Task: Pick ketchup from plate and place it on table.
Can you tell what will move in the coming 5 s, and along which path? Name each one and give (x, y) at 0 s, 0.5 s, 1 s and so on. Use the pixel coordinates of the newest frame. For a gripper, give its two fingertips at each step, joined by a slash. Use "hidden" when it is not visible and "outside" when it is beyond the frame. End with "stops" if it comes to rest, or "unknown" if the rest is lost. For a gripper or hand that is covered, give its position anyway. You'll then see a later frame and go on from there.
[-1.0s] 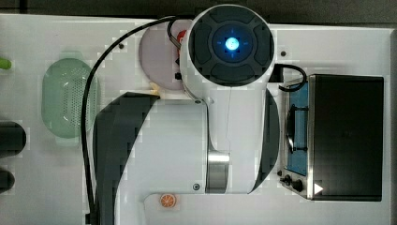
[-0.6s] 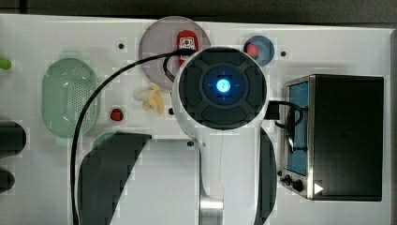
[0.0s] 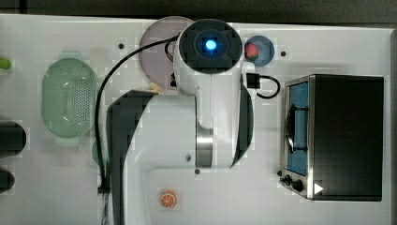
red ketchup bottle: hidden (188, 60) hidden hidden (188, 60) hidden hidden (188, 60) (190, 61) hidden (220, 130)
robot gripper: (186, 85)/(227, 85) (187, 74)/(224, 74) (184, 67)/(217, 62) (182, 60)/(210, 50) (178, 54)/(203, 42) (177, 58)/(200, 47) (179, 55)/(197, 47) (180, 48)/(199, 40) (196, 62)/(219, 54) (211, 96)/(234, 89) (213, 121)/(232, 118)

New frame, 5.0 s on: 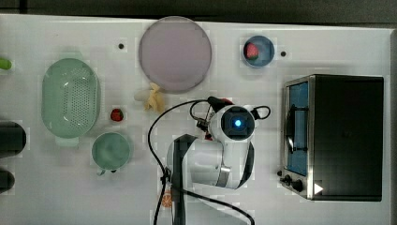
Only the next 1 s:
red ketchup bottle: (220, 130) (214, 132) (203, 131)
robot gripper: (213, 123)/(232, 120) (207, 125)/(226, 123) (202, 123)/(227, 117)

